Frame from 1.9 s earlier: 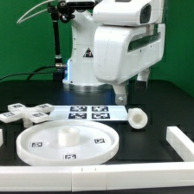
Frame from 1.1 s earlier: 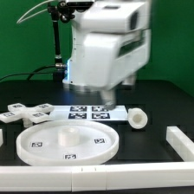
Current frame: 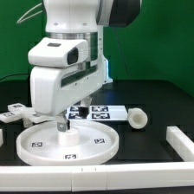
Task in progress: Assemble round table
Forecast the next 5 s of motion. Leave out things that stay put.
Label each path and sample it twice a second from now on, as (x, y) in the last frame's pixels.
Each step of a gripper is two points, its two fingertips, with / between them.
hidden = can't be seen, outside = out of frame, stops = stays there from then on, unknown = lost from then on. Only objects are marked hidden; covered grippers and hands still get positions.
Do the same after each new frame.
white round tabletop: (68, 143) (68, 143) (68, 143) (71, 143) (75, 143) (97, 149) (112, 149) (121, 149) (123, 149) stops
gripper: (65, 128)/(81, 116) (59, 139)/(76, 126) (59, 145)/(75, 131) (63, 143)/(73, 134) (66, 143)/(76, 134) (90, 150)/(99, 140) (106, 151)/(115, 141) (117, 152)/(126, 141) (114, 150)/(127, 135) (103, 124)/(123, 114) (110, 122)/(130, 113)

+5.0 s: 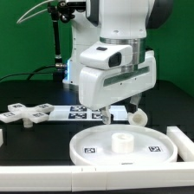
white cylindrical table leg: (136, 117) (136, 117) (136, 117) (136, 117) (136, 117) (136, 117) (136, 117) hidden hidden (143, 87) (143, 90)
gripper: (110, 122)/(130, 113) (109, 116)/(138, 113) (118, 114)/(148, 114) (127, 116)/(157, 115) (125, 118)/(154, 115) (124, 118)/(153, 115) (121, 117)/(149, 115) (122, 121)/(150, 120) (127, 122)/(145, 121) (129, 104)/(147, 102) (136, 95)/(155, 92)

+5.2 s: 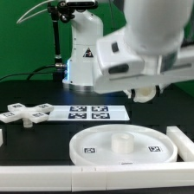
white round tabletop: (123, 149) (123, 149) (123, 149) (123, 149) (123, 149) (123, 149) (123, 149) (121, 149) (120, 149) stops
white cylindrical table leg: (144, 92) (146, 83) (135, 92) (129, 99) (125, 105) (122, 111) (124, 112) (124, 115) (123, 117) stops
gripper: (136, 96)/(155, 93) (137, 84)/(158, 81) (129, 84)/(151, 81) (118, 89)/(140, 87) (108, 94)/(130, 92) (112, 101)/(134, 100) (114, 101)/(136, 100) (114, 105)/(135, 103) (114, 108)/(135, 107) (112, 109)/(134, 107) (102, 109)/(135, 106)

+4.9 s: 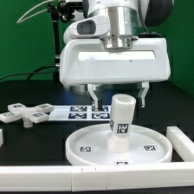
white round tabletop: (119, 149) (119, 149) (119, 149) (119, 149) (119, 149) (119, 149) (119, 149) (121, 148) (125, 149) stops
white cylindrical table leg: (122, 119) (122, 119) (119, 119) (117, 119) (118, 119) (118, 119) (118, 119) (119, 118) (122, 118) (123, 119) (125, 119)
gripper: (102, 110)/(135, 108) (102, 101)/(136, 99) (93, 106)/(127, 104) (105, 111)/(137, 104) (103, 114)/(136, 107) (103, 113)/(130, 107) (106, 113)/(127, 108) (107, 111)/(129, 109) (113, 109)/(133, 111) (120, 108)/(132, 113) (125, 107)/(133, 113)

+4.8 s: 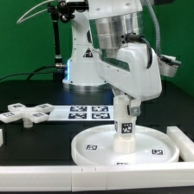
gripper: (123, 107)/(133, 113) (120, 106)/(136, 114) (113, 108)/(140, 113) (112, 109)/(147, 109) (110, 112)/(145, 107) (111, 114)/(142, 106) (119, 115)/(138, 105) (122, 117)/(131, 106) (126, 119)/(124, 108) (130, 119)/(120, 108) (126, 117)/(120, 110)

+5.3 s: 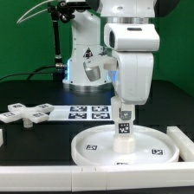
gripper: (124, 117)/(121, 110) (119, 117)/(125, 110) (116, 116)/(129, 110) (115, 116)/(134, 112) (114, 115)/(136, 113) (114, 114)/(136, 114) (118, 113)/(136, 116) (124, 112)/(135, 117) (121, 111)/(139, 118) (117, 113)/(146, 116) (112, 115)/(148, 112)

